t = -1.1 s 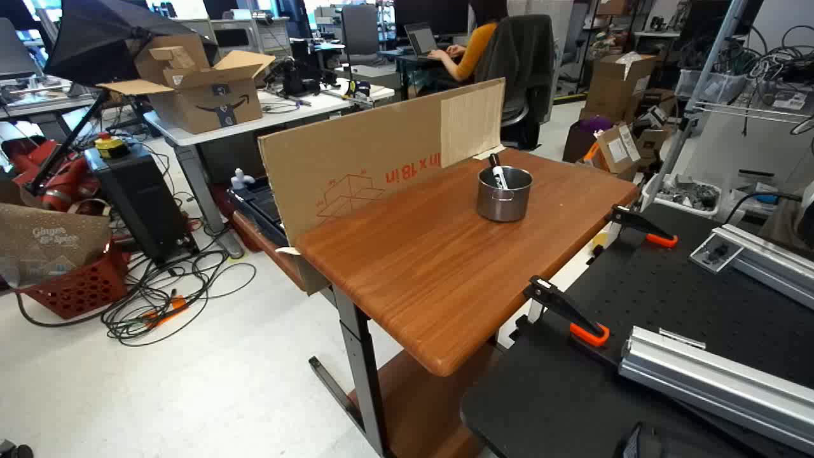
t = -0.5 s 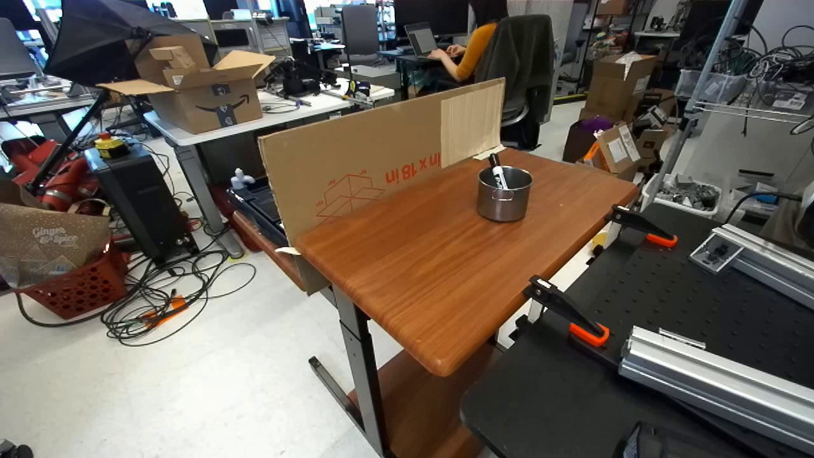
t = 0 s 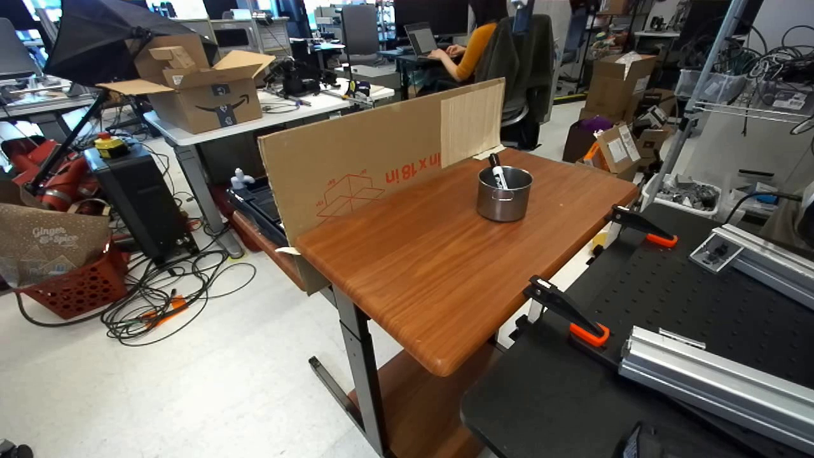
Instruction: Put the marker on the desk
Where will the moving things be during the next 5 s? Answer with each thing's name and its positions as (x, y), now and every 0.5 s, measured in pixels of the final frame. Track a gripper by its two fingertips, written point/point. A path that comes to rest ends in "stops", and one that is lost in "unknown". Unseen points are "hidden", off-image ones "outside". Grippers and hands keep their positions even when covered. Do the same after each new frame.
white marker with black cap: (500, 181) (500, 181) (500, 181) (500, 181) (500, 181) (500, 180) (498, 173) (491, 148) (477, 118) (456, 136) (442, 174)
gripper: (574, 46)/(526, 34) (526, 102)/(478, 96) (509, 135)/(464, 133) (514, 156)/(471, 158) (507, 163)/(480, 167) (495, 165)/(487, 166) (492, 160)/(483, 161) (489, 130)/(480, 131) (475, 80)/(466, 80) (452, 115)/(442, 115) (439, 157)/(430, 158)

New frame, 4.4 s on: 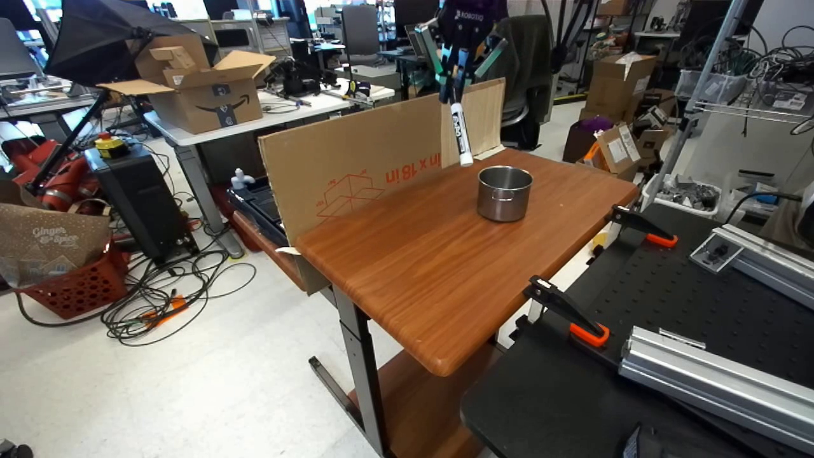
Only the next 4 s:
white marker with black cap: (459, 129) (445, 167) (431, 205) (424, 218) (421, 225) stops
gripper: (455, 103)/(445, 102) (442, 153)/(432, 153) (425, 180)/(416, 181) (414, 198)/(405, 199) (412, 212)/(403, 214) (421, 207)/(398, 213) (429, 198)/(386, 209) (426, 171)/(380, 181) (438, 149)/(390, 158)

